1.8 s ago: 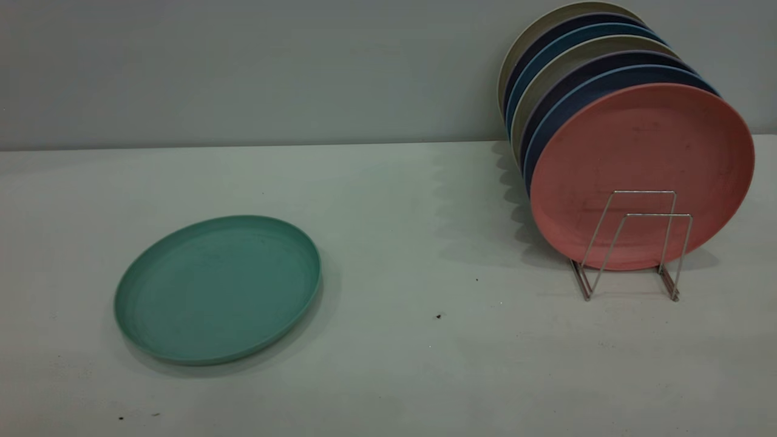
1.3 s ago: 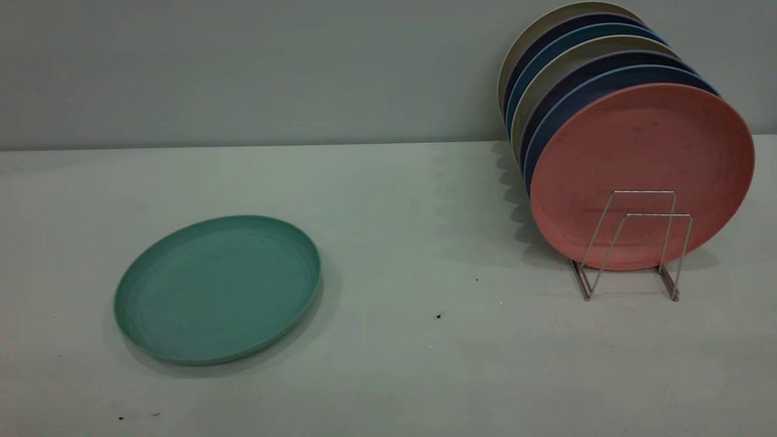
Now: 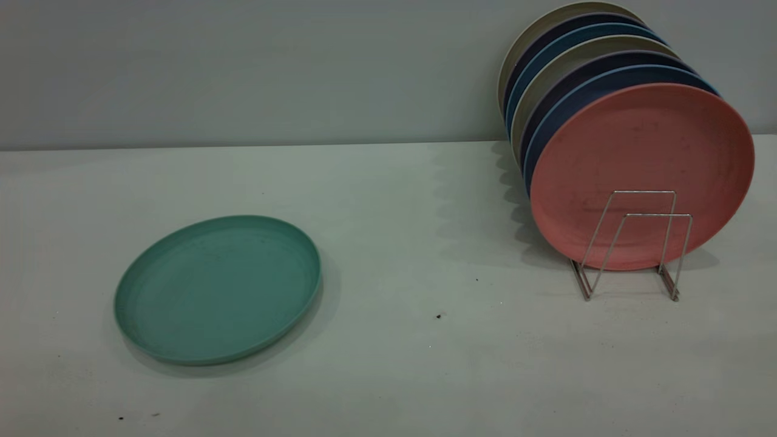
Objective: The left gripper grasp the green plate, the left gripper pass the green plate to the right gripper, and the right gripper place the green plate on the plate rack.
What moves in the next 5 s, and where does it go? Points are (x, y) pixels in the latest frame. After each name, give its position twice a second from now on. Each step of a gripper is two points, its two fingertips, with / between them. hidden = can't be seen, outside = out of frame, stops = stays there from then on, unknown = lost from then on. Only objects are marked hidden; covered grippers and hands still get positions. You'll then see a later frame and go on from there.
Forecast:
green plate: (218, 290) (218, 290) (218, 290) (218, 290) (218, 290) (218, 290) (218, 290) (218, 290) (220, 287) (226, 264) (233, 242)
robot's left gripper: outside outside outside outside outside outside/(13, 186) (76, 265)/(128, 247) (74, 327)/(118, 299) (123, 335)/(159, 303) (143, 330)/(146, 326) (133, 309)/(134, 308)

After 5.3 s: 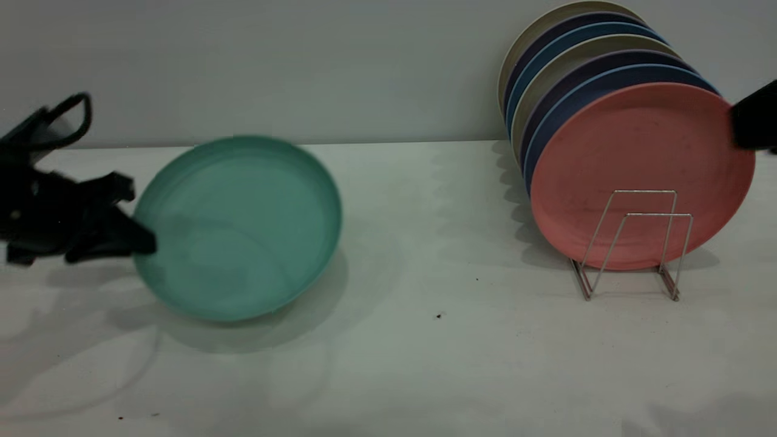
green plate: (237, 228) (331, 210) (410, 227) (456, 229) (493, 236) (506, 238) (508, 239) (515, 229) (605, 202) (670, 163) (693, 123)
robot's left gripper: (146, 246)/(147, 246) (241, 211)/(241, 211) (311, 226)/(312, 225) (349, 228)/(350, 228) (376, 234)/(376, 233) (389, 226)/(391, 224) (387, 243)/(412, 226) (241, 258)/(266, 242) (130, 260)/(162, 240) (115, 260)/(152, 242) (114, 260)/(152, 242)
robot's right gripper: (743, 127)/(770, 133) (605, 169)/(623, 180) (576, 203)/(592, 214) (574, 196)/(590, 207) (571, 229)/(587, 239) (580, 234)/(585, 237) (582, 240)/(587, 242) (584, 198)/(589, 200) (666, 158)/(668, 153) (732, 98)/(732, 90) (733, 46)/(731, 38)

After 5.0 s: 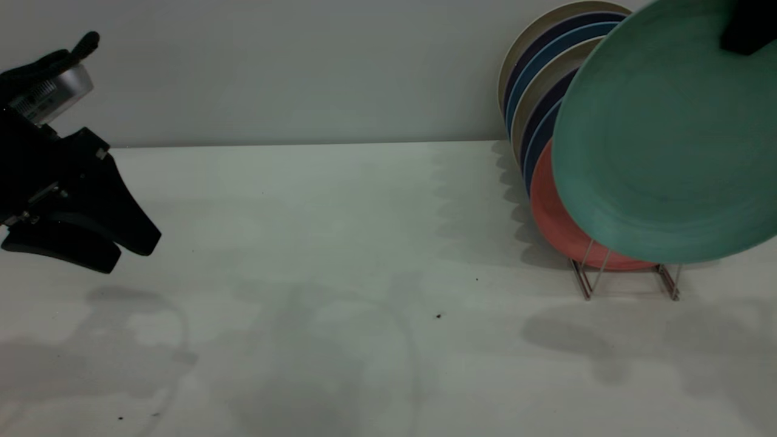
green plate: (693, 123) (672, 98) (697, 84) (692, 92) (685, 101) (672, 108) (668, 141) (655, 197) stops
robot's left gripper: (114, 260)/(152, 242) (113, 261)/(151, 244) (112, 261)/(150, 244) (112, 261)/(150, 244) (112, 260)/(150, 243) (111, 259)/(150, 243) (112, 258)/(149, 243) (113, 258)/(149, 242) (91, 252)/(132, 238) outside outside
robot's right gripper: (733, 46)/(731, 38) (699, 27)/(698, 19) (731, 8)/(730, 1) (717, 29)/(717, 22) (711, 35)/(710, 28) (702, 44)/(701, 32) (701, 55)/(699, 40) (684, 68)/(683, 50) (669, 72)/(689, 70) outside outside

